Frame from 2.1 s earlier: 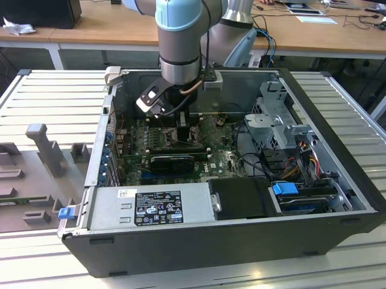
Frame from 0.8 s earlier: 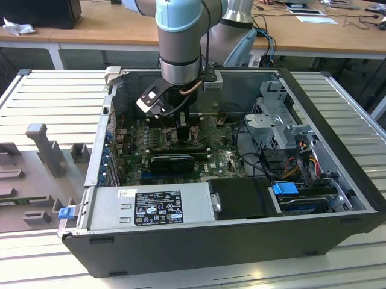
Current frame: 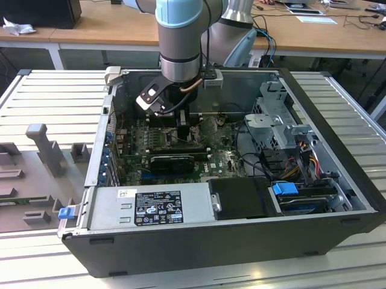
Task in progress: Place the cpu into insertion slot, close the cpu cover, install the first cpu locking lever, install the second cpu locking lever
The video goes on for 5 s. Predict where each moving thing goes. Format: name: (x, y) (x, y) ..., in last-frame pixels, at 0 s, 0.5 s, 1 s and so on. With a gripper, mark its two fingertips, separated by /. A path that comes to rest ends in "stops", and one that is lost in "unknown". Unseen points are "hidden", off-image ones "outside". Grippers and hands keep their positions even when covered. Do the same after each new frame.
gripper: (183, 142)/(181, 130) (182, 139)/(182, 134) (182, 136)/(182, 136) (182, 135)/(182, 135) (183, 134)/(183, 133) (185, 133)/(185, 133) (185, 132)/(185, 132) (185, 131)/(185, 131) (187, 132)/(187, 131) (187, 130)/(187, 130) (187, 125)/(187, 125)

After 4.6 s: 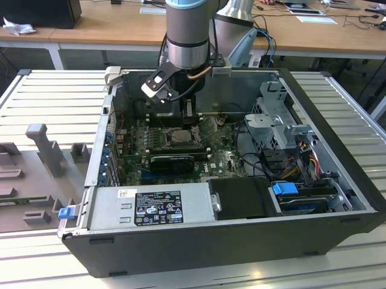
gripper: (187, 129)/(187, 129) (187, 125)/(187, 125) (188, 123)/(188, 123) (190, 123)/(190, 123) (193, 122)/(192, 122) (196, 121)/(196, 121) (199, 121)/(199, 120) (202, 121)/(202, 120) (207, 121)/(207, 121) (215, 121)/(215, 121) (220, 122)/(220, 122)

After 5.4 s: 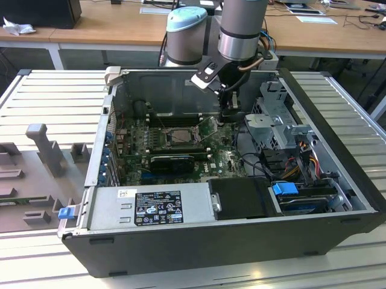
gripper: (224, 122)/(224, 122) (223, 124)/(223, 124) (219, 125)/(219, 125) (217, 125)/(217, 125) (216, 125)/(215, 125) (214, 125)/(214, 125) stops

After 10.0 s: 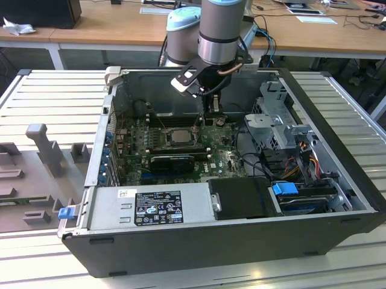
metal CPU socket cover: (198, 125) (192, 129) (186, 133) (182, 136) stops
gripper: (208, 125)/(207, 125) (204, 125)/(204, 125) (202, 125)/(202, 125) (198, 127)/(198, 127) (192, 130)/(191, 129) (187, 132)/(187, 132) (183, 134)/(183, 134) (181, 134)/(181, 134) (181, 133)/(181, 133) (182, 130)/(181, 130) (182, 124)/(182, 124)

